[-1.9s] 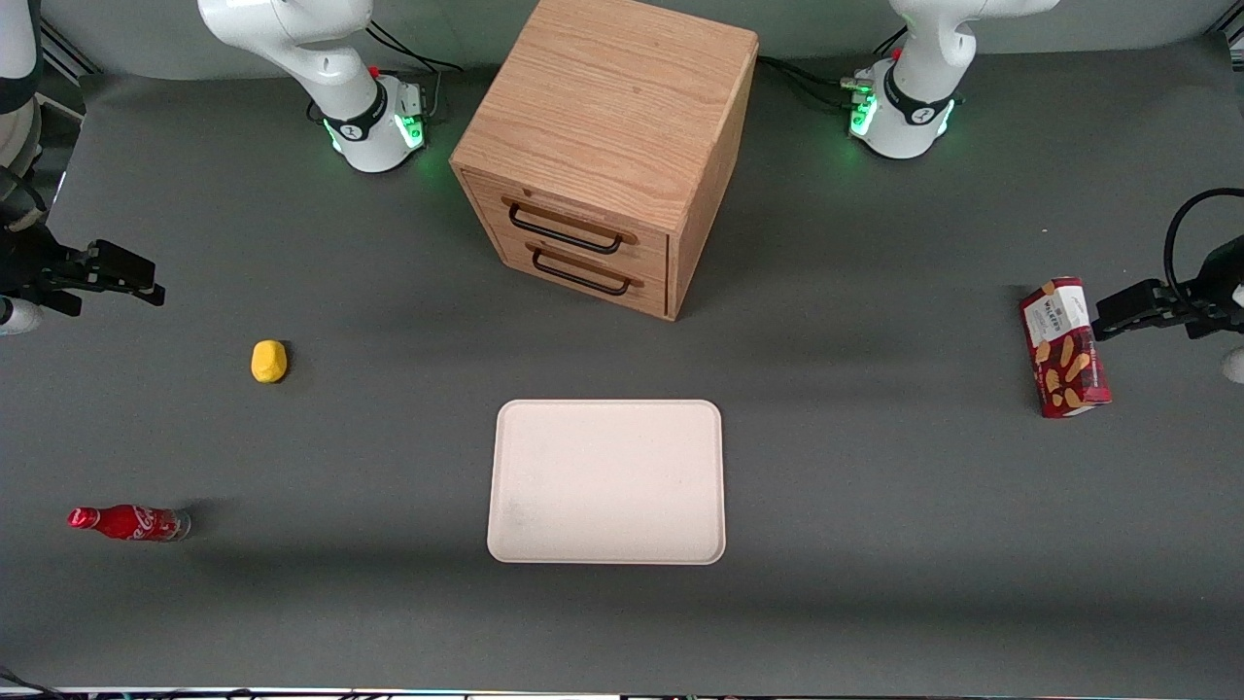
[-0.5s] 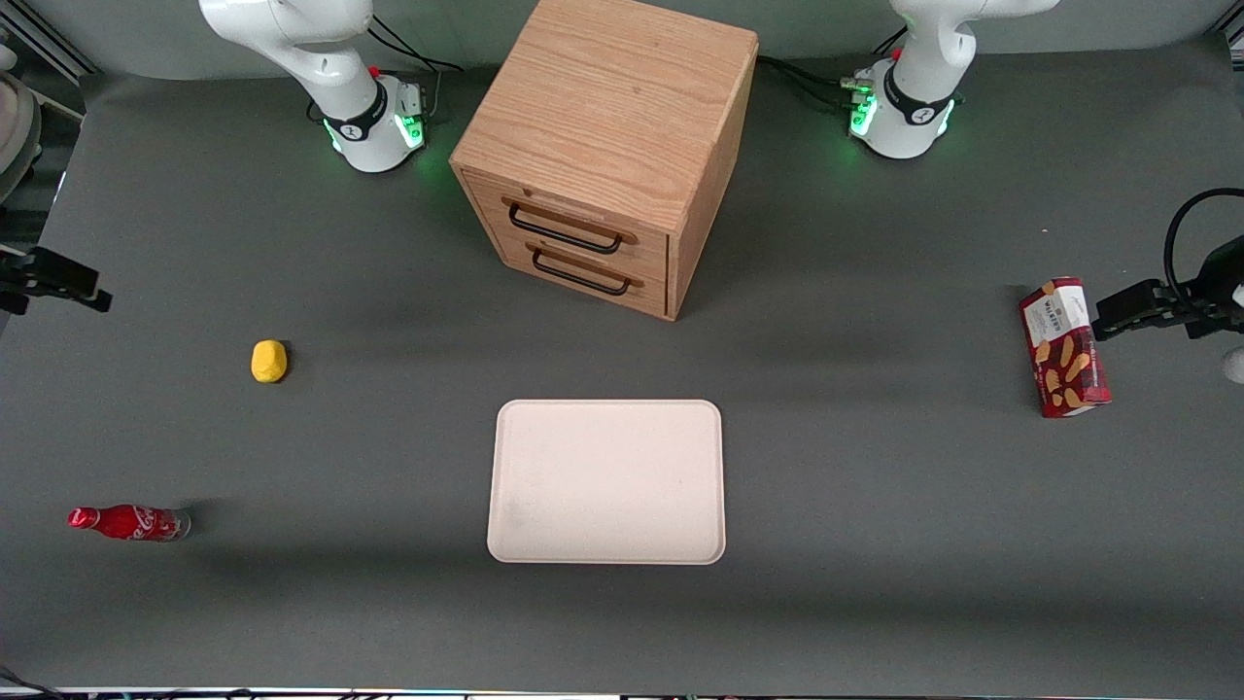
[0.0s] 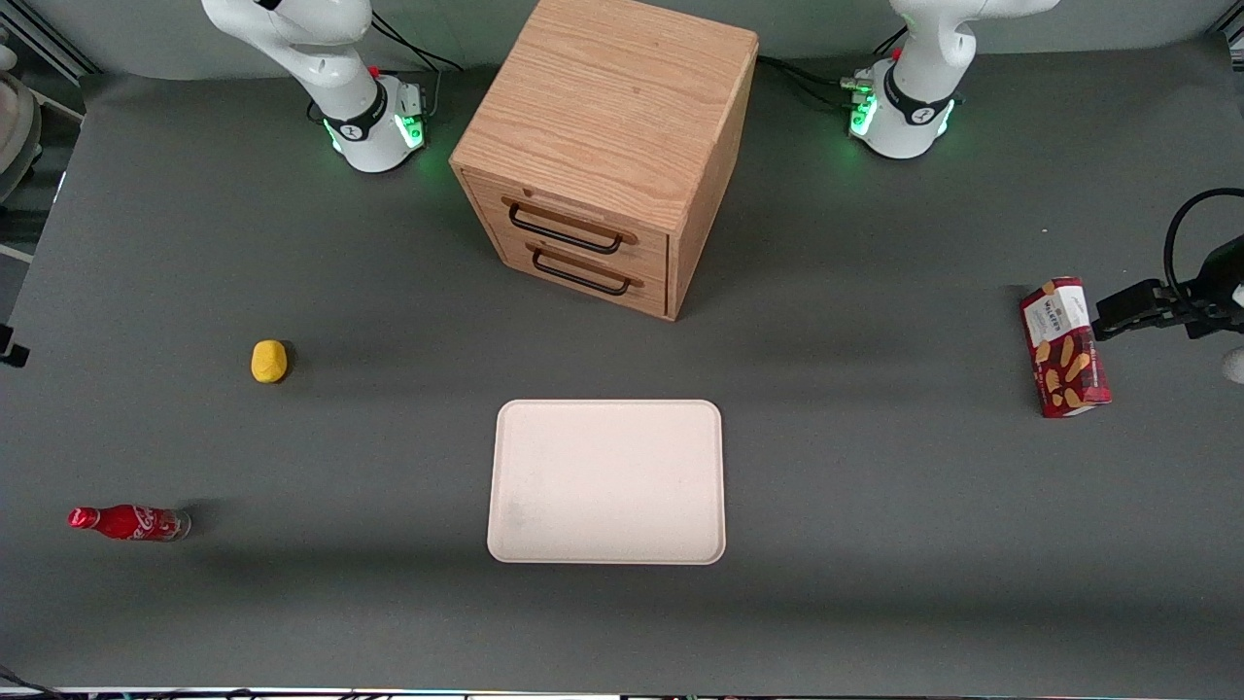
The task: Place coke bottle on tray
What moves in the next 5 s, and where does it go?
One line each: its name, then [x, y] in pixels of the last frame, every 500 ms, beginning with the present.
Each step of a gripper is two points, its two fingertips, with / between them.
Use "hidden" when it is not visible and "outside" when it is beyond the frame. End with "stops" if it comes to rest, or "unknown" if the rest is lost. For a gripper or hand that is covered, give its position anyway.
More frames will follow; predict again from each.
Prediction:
red coke bottle: [132, 523] [132, 523] [132, 523] [132, 523] [132, 523] [132, 523] [130, 523] [128, 523] [109, 520] [30, 454] hidden
gripper: outside/[22, 363] outside outside outside/[21, 474] [8, 517]/[74, 500] [47, 524]/[108, 508] [63, 529]/[123, 512] [80, 524]/[105, 516] [63, 521]/[86, 514] outside outside

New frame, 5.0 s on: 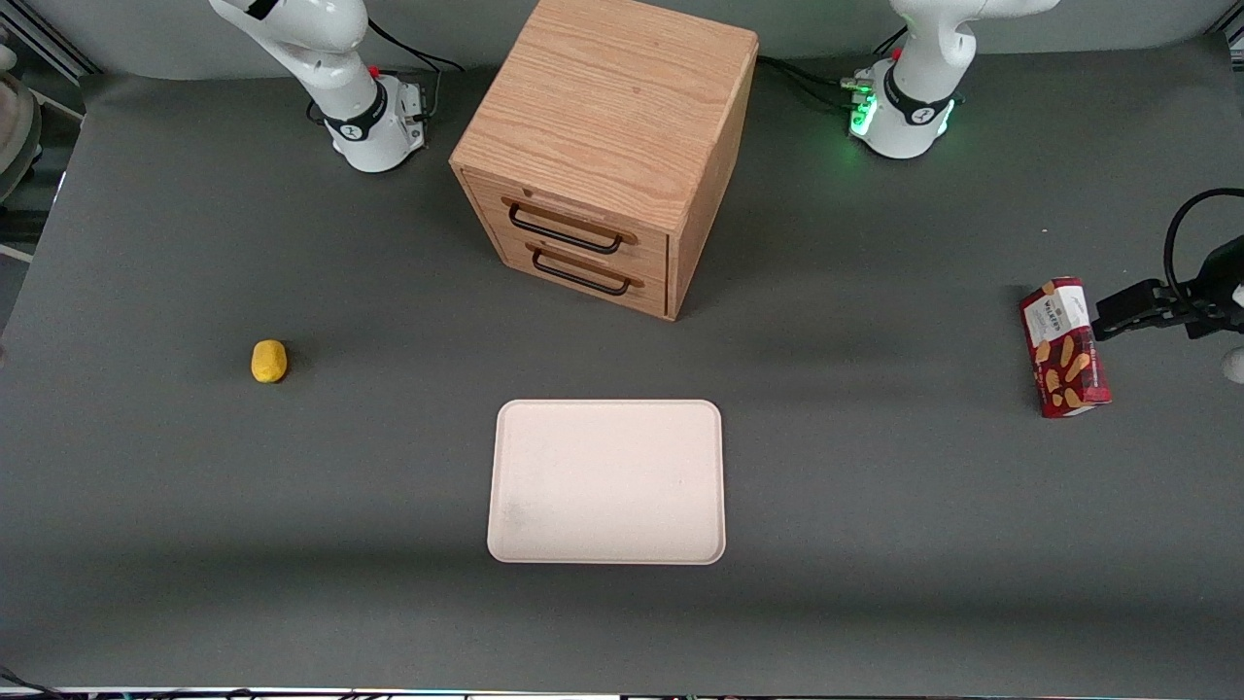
red coke bottle: hidden hidden [117, 339] [315, 340] [441, 348] [475, 386] [503, 453] [511, 471] stops
gripper: outside outside [48, 319]/[80, 309] [284, 317]/[313, 309] [410, 310]/[438, 304] [445, 374]/[470, 369] [475, 448]/[498, 444] [490, 476]/[510, 473] [490, 474]/[511, 472] [484, 474]/[518, 469] [469, 475]/[530, 466]

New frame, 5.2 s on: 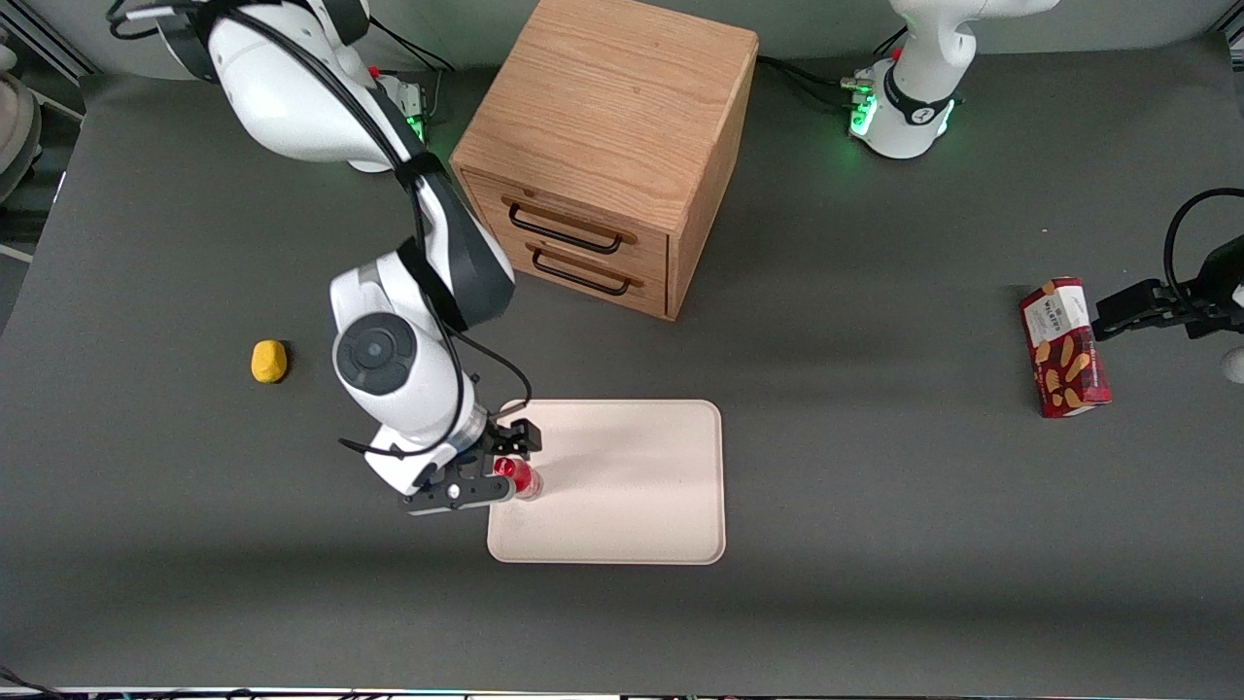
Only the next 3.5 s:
gripper: [460, 463]/[523, 454] [401, 380]/[474, 369] [319, 285]/[400, 273] [210, 281]/[289, 275] [77, 283]/[153, 274] [63, 288]/[138, 281] [81, 313]/[155, 306] [69, 308]/[145, 304]

